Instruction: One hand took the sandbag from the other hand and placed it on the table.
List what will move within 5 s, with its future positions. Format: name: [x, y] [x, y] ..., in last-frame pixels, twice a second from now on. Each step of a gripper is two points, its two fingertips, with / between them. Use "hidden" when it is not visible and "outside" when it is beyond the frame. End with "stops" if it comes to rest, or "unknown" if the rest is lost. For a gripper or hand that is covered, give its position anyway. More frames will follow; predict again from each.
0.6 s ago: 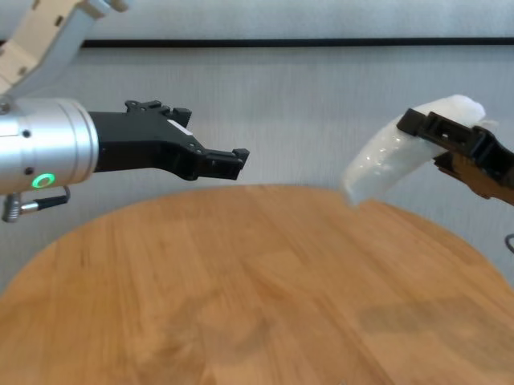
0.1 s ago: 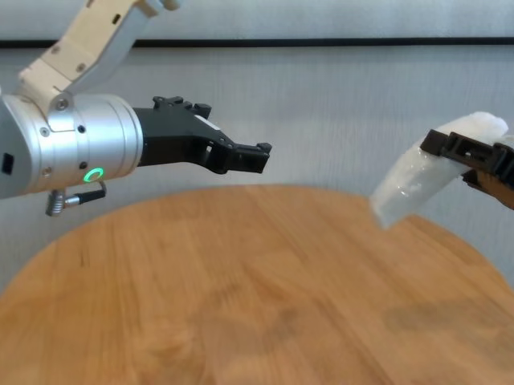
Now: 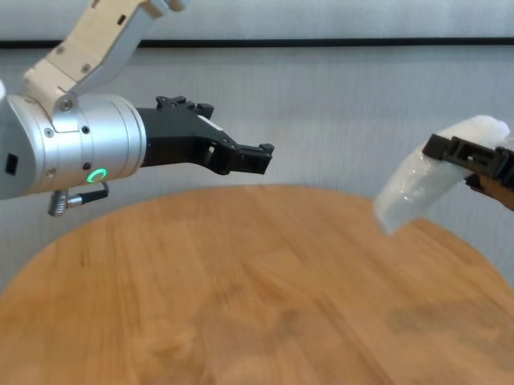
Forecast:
white plastic-wrapped sandbag: [438, 168] [444, 205] [451, 242] [441, 265] [433, 273] [426, 268] [419, 261] [398, 261] [354, 265] [349, 265] [346, 265]
robot's right gripper: [427, 145]/[443, 163] [438, 191]/[458, 204] [435, 223]/[458, 232] [418, 241]/[442, 246] [409, 257]/[434, 260] [407, 262]/[433, 265] [402, 261]/[438, 266] [400, 260]/[443, 265] [400, 259]/[443, 265] [400, 258]/[443, 264] [385, 245]/[429, 247]

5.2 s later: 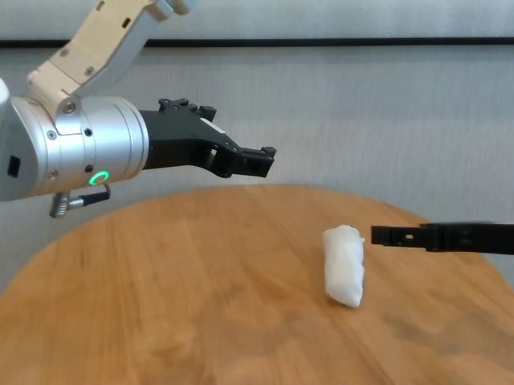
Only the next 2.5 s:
robot's left gripper: [217, 101]/[272, 137] [202, 99]/[259, 133] [171, 110]/[230, 140] [143, 126]/[203, 155] [126, 132]/[186, 161] [126, 133]/[186, 163]
robot's right gripper: [369, 233]/[414, 232] [331, 206]/[377, 198] [293, 177]/[342, 166] [262, 164]/[311, 151] [248, 172]/[298, 158] [250, 178]/[299, 164]

